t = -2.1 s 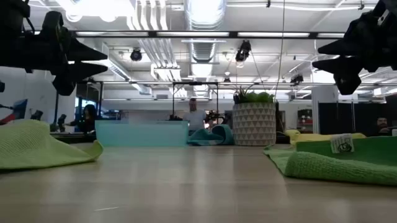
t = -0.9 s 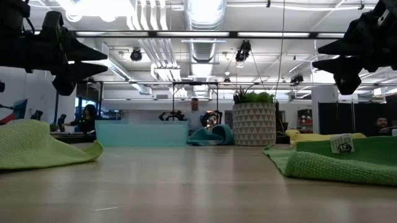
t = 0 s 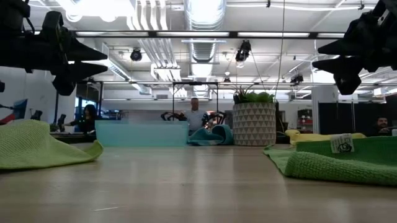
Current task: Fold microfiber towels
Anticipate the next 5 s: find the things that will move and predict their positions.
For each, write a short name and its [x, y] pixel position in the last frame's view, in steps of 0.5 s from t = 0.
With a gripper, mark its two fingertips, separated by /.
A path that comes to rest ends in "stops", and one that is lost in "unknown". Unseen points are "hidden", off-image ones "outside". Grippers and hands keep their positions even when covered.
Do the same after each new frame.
robot's left gripper: [108, 76]/[108, 67] [108, 76]/[108, 67] [108, 74]/[108, 69] [100, 18]/[98, 7] outside outside [110, 14]/[105, 0] [111, 4]/outside outside outside [198, 53]/[201, 55]
robot's right gripper: [317, 53]/[312, 65] [317, 53]/[312, 65] [316, 49]/[312, 60] [321, 2]/[314, 18] outside outside outside outside outside outside outside

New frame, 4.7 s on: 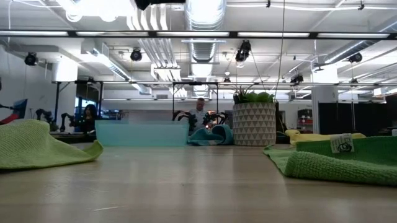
teal microfiber towel: [211, 136] [211, 136] [211, 136] [211, 136] [211, 136] [211, 136] [211, 135] [213, 132] [214, 109] [218, 80] [224, 56]
robot's left gripper: [187, 2]/outside [200, 78]/[202, 79] [212, 100]/[216, 100] [214, 124]/[219, 126] [217, 121]/[220, 122] [212, 123]/[216, 125] [211, 128]/[217, 130] [220, 116]/[221, 116] [213, 74]/[213, 74] [215, 6]/[215, 6] outside

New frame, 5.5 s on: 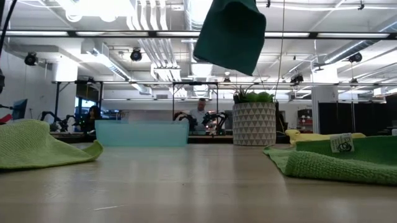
teal microfiber towel: [231, 32] [257, 19] [261, 14] [202, 44] [207, 105] [169, 151] [166, 159] [166, 159] [166, 158] [153, 120] [142, 79]
robot's left gripper: outside outside outside outside [194, 33]/[194, 33] [169, 86]/[165, 77] [129, 117]/[120, 111] [133, 140]/[132, 139] [119, 159]/[118, 158] [136, 43]/[136, 43] outside

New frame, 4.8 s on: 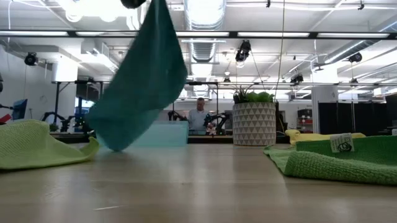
teal microfiber towel: [141, 82] [143, 75] [145, 67] [148, 55] [151, 42] [156, 36] [167, 56] [178, 76] [185, 95] [184, 97] [181, 74]
robot's left gripper: outside outside outside outside outside outside outside [127, 43]/[127, 43] [119, 61]/[119, 61] [94, 70]/[94, 70] [119, 27]/[119, 27]
robot's right gripper: outside outside outside outside [163, 2]/[167, 8] [185, 27]/[185, 27] [234, 6]/[234, 6] [234, 33]/[234, 33] [238, 56]/[238, 56] [244, 62]/[244, 62] [221, 15]/[221, 15]

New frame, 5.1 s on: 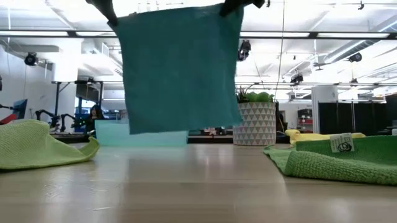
teal microfiber towel: [180, 69] [182, 106] [184, 116] [186, 143] [186, 149] stops
lime green microfiber towel: [36, 147] [36, 147] [36, 147] [36, 147] [18, 149] [8, 143] [10, 141] [9, 146] [5, 152] [2, 157] [1, 159]
green microfiber towel with tag: [341, 161] [341, 161] [341, 161] [341, 161] [341, 161] [345, 158] [354, 155] [359, 154] stops
robot's left gripper: [118, 26]/[118, 26] [90, 80]/[90, 80] [83, 85]/[82, 83] [56, 97]/[42, 83] outside outside [19, 92]/[19, 92] outside outside [79, 109]/[67, 100] [88, 118]/[77, 109]
robot's right gripper: [223, 16]/[223, 16] [248, 73]/[248, 73] [265, 92]/[265, 93] [285, 63]/[283, 76] [319, 110]/[322, 116] [325, 150]/[329, 153] [384, 126]/[384, 125] [326, 76]/[327, 77] [286, 39]/[285, 44] [292, 62]/[286, 76] [298, 123]/[285, 128]

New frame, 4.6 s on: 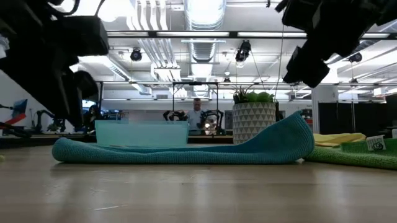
teal microfiber towel: [187, 150] [187, 151] [188, 151] [189, 151] [187, 150] [184, 137] [183, 133] [184, 140] [184, 145] [185, 143] [185, 141]
robot's left gripper: [78, 121]/[66, 114] [86, 118]/[75, 109] [93, 121]/[85, 116] [83, 143]/[74, 139] [88, 148]/[83, 142] [73, 134]/[73, 134] [80, 93]/[80, 93] [98, 118]/[98, 118] [101, 124]/[101, 124] [105, 123]/[105, 123] [109, 129]/[109, 129]
robot's right gripper: [294, 67]/[285, 82] [298, 132]/[285, 135] [295, 137]/[295, 137] [298, 135]/[298, 135] [298, 134]/[298, 134] [297, 122]/[297, 122] [293, 84]/[293, 84] [264, 114]/[264, 114] [260, 123]/[260, 123] [258, 126]/[258, 126] [254, 126]/[254, 126]

